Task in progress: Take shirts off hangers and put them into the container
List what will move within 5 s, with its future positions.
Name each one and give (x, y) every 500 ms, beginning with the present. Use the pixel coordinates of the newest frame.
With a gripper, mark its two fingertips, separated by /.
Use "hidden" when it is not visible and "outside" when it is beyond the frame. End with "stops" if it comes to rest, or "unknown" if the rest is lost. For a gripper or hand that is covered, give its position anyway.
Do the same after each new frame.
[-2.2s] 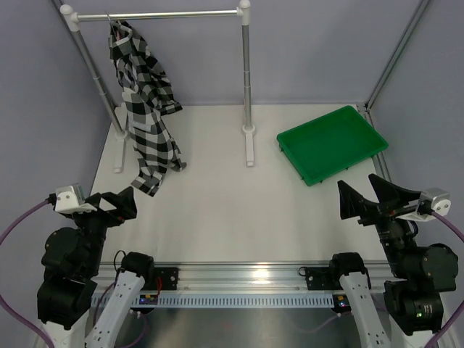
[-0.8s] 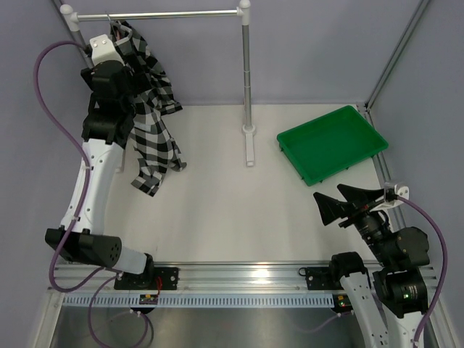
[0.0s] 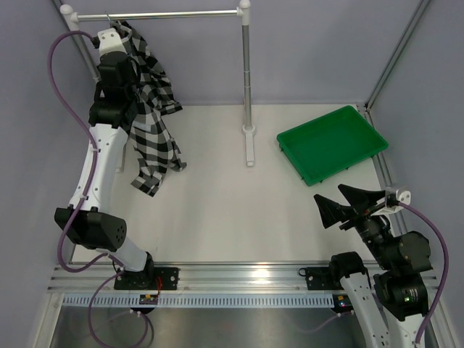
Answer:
black-and-white checkered shirt: (149, 109) (148, 109) (144, 106) (142, 103) (144, 127) (163, 167) (188, 182) (196, 186) stops
pink clothes hanger: (120, 43) (117, 43) (115, 44) (115, 41) (127, 72) (169, 128) (213, 164) (227, 169) (226, 170) (226, 169) (225, 166)
robot's left gripper: (120, 74)/(123, 73) (118, 71)/(119, 71) (112, 65)/(113, 64) (111, 58)/(112, 58) (108, 83)/(109, 83) (151, 147)/(152, 147) (189, 174)/(190, 174) (205, 176)/(205, 177) (201, 178)/(201, 178) (200, 177)/(201, 178) (197, 171)/(208, 180)
robot's right gripper: (317, 194)/(339, 184) (317, 194)/(339, 184) (317, 195)/(339, 184) (316, 196)/(339, 186) (315, 197)/(338, 186) (318, 191)/(341, 181) (301, 165)/(322, 161) (258, 148)/(279, 142) (221, 146)/(239, 138) (218, 144)/(225, 141) (226, 140)/(226, 140)

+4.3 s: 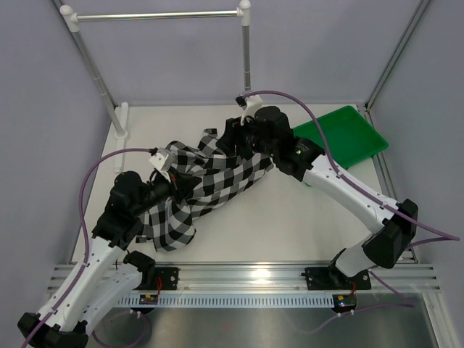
black-and-white checkered shirt: (196, 186) (195, 188) (195, 189) (195, 189) (195, 189) (196, 189) (198, 188) (200, 186) (204, 185) (210, 185) (213, 188)
pink clothes hanger: (226, 170) (225, 167) (224, 164) (226, 162) (229, 159) (231, 157) (232, 156) (231, 156) (237, 152) (240, 153) (240, 162)
robot's left gripper: (200, 177)/(201, 178) (200, 177)/(201, 177) (195, 153)/(211, 167) (221, 158)/(230, 166) (229, 164)/(229, 164) (218, 165)/(218, 165) (207, 173)/(207, 173) (199, 182)/(199, 182) (197, 199)/(197, 199) (201, 204)/(202, 205) (199, 177)/(215, 193)
robot's right gripper: (217, 144)/(229, 139) (222, 142)/(222, 142) (233, 141)/(233, 141) (237, 143)/(237, 143) (238, 144)/(238, 144) (245, 140)/(245, 140) (248, 136)/(248, 136) (248, 127)/(248, 127) (253, 125)/(253, 125) (256, 122)/(256, 122) (253, 130)/(253, 130)

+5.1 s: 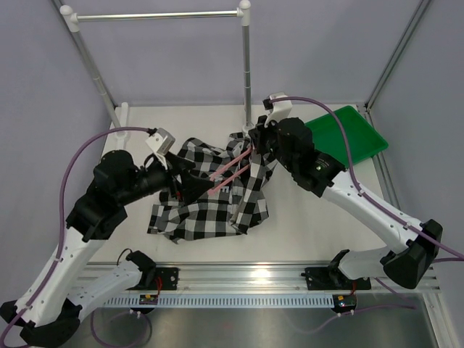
pink clothes hanger: (239, 165) (237, 168) (235, 170) (233, 172) (229, 173) (228, 173) (226, 173) (219, 180) (206, 191) (195, 197) (183, 172)
robot's left gripper: (196, 165)/(214, 182) (212, 164)/(228, 175) (223, 174)/(224, 175) (222, 175)/(222, 175) (215, 179)/(215, 179) (213, 180)/(213, 180) (212, 179)/(212, 179) (205, 186)/(205, 186) (189, 201)/(189, 201) (175, 212)/(175, 212) (164, 190)/(164, 190)
robot's right gripper: (251, 131)/(251, 131) (241, 135)/(241, 135) (239, 137)/(239, 137) (234, 139)/(247, 133) (240, 157)/(263, 149) (232, 169)/(252, 162) (242, 162)/(242, 162) (247, 152)/(247, 152) (253, 149)/(253, 149) (257, 147)/(257, 147) (253, 172)/(253, 172)

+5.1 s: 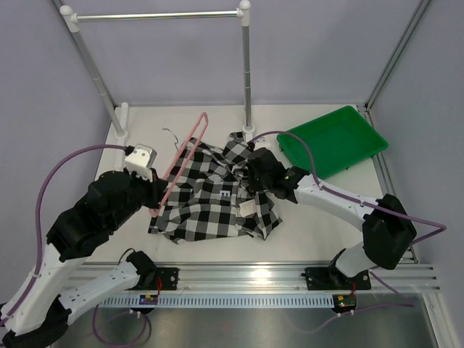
pink clothes hanger: (180, 165) (188, 143) (182, 101) (174, 72) (168, 47) (170, 45) (171, 53) (173, 48) (178, 47) (181, 47) (178, 48)
robot's left gripper: (166, 181)/(166, 181) (179, 159)/(179, 159) (176, 121)/(177, 121) (161, 81)/(161, 81) (158, 66)/(158, 66) (160, 63)/(160, 63) (162, 70)/(162, 70) (163, 67)/(163, 67) (165, 61)/(166, 61) (167, 61)/(167, 61) (168, 63)/(169, 63)
robot's right gripper: (250, 181)/(251, 181) (236, 190)/(258, 185) (262, 178)/(285, 170) (284, 187)/(307, 177) (285, 190)/(307, 179) (284, 190)/(306, 180) (282, 191)/(304, 180) stops

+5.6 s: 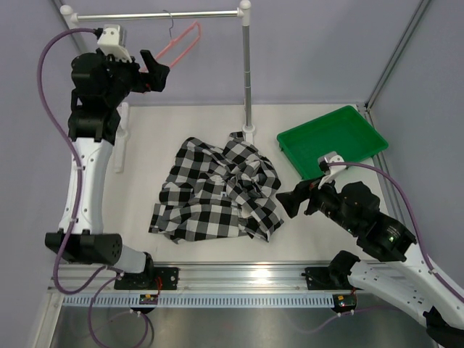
black-and-white checkered shirt: (217, 194) (217, 194) (217, 194) (217, 194) (219, 192) (254, 176) (288, 168) (293, 172) stops
robot's left gripper: (139, 65)/(166, 67) (110, 126)/(141, 124) (134, 181)/(161, 180) (136, 189)/(162, 187) stops
robot's right gripper: (277, 194)/(298, 183) (262, 194)/(284, 184) (243, 194)/(266, 187) (246, 200)/(261, 196) (262, 190)/(262, 190) (311, 127)/(311, 127) (356, 105)/(356, 105) (345, 128)/(345, 128) (331, 137)/(342, 143) (295, 110)/(319, 115) (239, 153)/(262, 151)

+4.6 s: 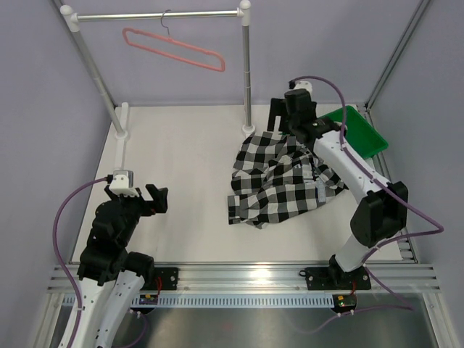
black-and-white checkered shirt: (292, 174) (292, 174) (293, 174) (293, 175) (295, 173) (296, 172) (298, 168) (306, 160) stops
pink clothes hanger: (173, 48) (181, 51) (180, 50) (178, 47) (176, 39) (192, 39) (200, 44) (191, 55) (189, 51) (189, 49) (187, 47)
white and silver clothes rack: (158, 86) (158, 86) (158, 86) (158, 85) (161, 83) (167, 86) stops
robot's right gripper: (273, 123)/(298, 125) (235, 160)/(257, 158) (239, 167)/(257, 166) (249, 167)/(258, 167) (260, 156)/(268, 156) (259, 162)/(260, 162) (265, 159)/(266, 159) (330, 120)/(331, 120) (354, 144)/(355, 145) (344, 147)/(352, 151) (303, 123)/(328, 127)

